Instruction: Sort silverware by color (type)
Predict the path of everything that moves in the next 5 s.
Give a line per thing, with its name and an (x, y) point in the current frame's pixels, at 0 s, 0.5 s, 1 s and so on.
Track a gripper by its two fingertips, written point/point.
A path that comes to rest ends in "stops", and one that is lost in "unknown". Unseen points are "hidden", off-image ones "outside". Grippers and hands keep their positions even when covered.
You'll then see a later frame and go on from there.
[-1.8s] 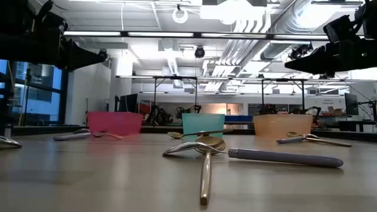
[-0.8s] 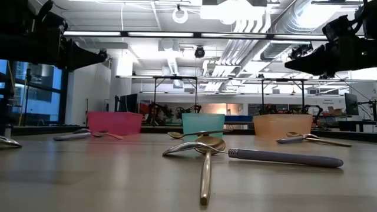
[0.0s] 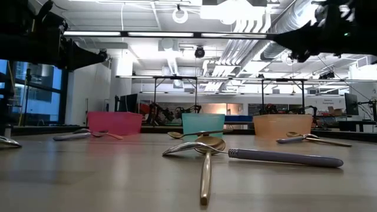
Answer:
gold spoon: (197, 134) (197, 134) (197, 134) (197, 134) (197, 134) (197, 134) (196, 124) (208, 88) (249, 90) hidden hidden
robot's right gripper: (271, 40)/(271, 40) (229, 76)/(229, 76) (197, 106)/(199, 107) (185, 125)/(189, 125) (186, 130)/(190, 129) (185, 138)/(188, 137) (186, 132)/(186, 132) (204, 73)/(204, 73) (248, 77)/(248, 77) (269, 107)/(269, 107) (271, 121)/(271, 121)

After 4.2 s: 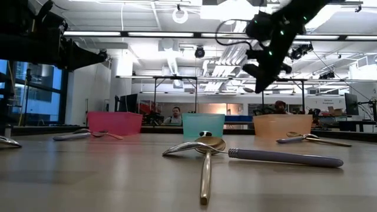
robot's left gripper: (104, 60)/(104, 60) (104, 60)/(104, 60) (104, 60)/(104, 60) (104, 60)/(104, 60) (104, 60)/(104, 60) (104, 60)/(104, 60) (104, 60)/(104, 60) (101, 54)/(101, 54) (102, 69)/(102, 69) (105, 71)/(105, 71) (105, 71)/(105, 71)
robot's right gripper: (257, 93)/(257, 93) (271, 115)/(271, 115) (271, 125)/(271, 125) (271, 132)/(271, 132) (267, 118)/(271, 118) (245, 93)/(245, 93) (229, 80)/(229, 80) (229, 68)/(229, 68) (219, 82)/(219, 82) (225, 104)/(226, 106) (244, 134)/(245, 135)

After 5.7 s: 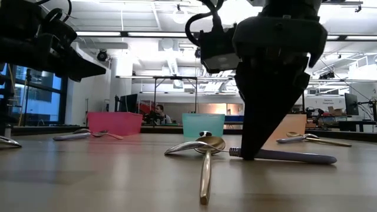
silver spoon with gray handle: (251, 153) (209, 125) (167, 97) (138, 67) (137, 41) (141, 41) (142, 42) (141, 40) (141, 40) (141, 40) (148, 44)
robot's left gripper: (105, 72)/(105, 72) (105, 72)/(105, 72) (105, 61)/(104, 60) (106, 59)/(102, 56) (107, 39)/(99, 33) (117, 32)/(111, 25) (132, 30)/(127, 23) (142, 34)/(138, 28) (147, 36)/(143, 31) (151, 27)/(150, 25) (158, 36)/(158, 36)
robot's right gripper: (248, 165)/(249, 165) (237, 145)/(237, 145) (171, 99)/(171, 99) (135, 61)/(135, 61) (137, 41)/(137, 41) (141, 43)/(141, 43) (142, 44)/(142, 44) (141, 41)/(141, 41) (141, 41)/(141, 41) (141, 41)/(141, 42) (145, 47)/(149, 49)

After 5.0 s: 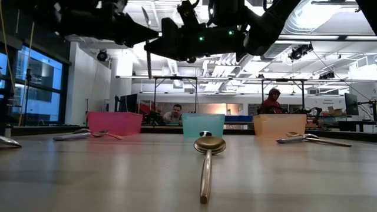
silver spoon with gray handle: (148, 44) (129, 69) hidden hidden hidden hidden hidden hidden hidden hidden hidden
robot's left gripper: (158, 36)/(158, 36) (136, 66)/(137, 66) (130, 106)/(131, 106) (127, 115)/(128, 115) (125, 116)/(126, 116) (124, 117)/(124, 117) (122, 123)/(123, 123) (125, 119)/(127, 119) (135, 84)/(135, 84) (133, 62)/(133, 62) (123, 59)/(123, 59)
robot's right gripper: (145, 47)/(149, 49) (166, 80)/(166, 80) (175, 90)/(175, 90) (175, 90)/(175, 90) (175, 90)/(175, 90) (176, 91)/(176, 91) (177, 92)/(177, 92) (177, 92)/(177, 92) (177, 79)/(177, 79) (221, 86)/(221, 86) (284, 88)/(284, 88)

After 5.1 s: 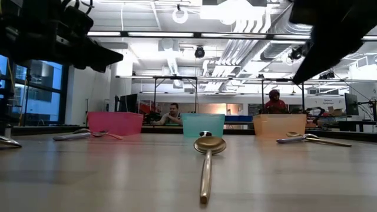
robot's right gripper: (294, 81)/(294, 81) outside outside outside outside outside outside outside outside outside outside

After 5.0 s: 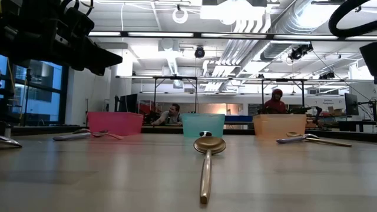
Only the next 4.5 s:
copper spoon: hidden (323, 120) (270, 121) (206, 100) (200, 92) (203, 106) hidden hidden hidden hidden
robot's right gripper: outside outside (244, 119)/(244, 119) (199, 94)/(199, 94) (200, 80)/(200, 80) (203, 99)/(203, 99) (200, 113)/(200, 113) (190, 92)/(190, 92) (201, 59)/(201, 59) (236, 76)/(236, 76)

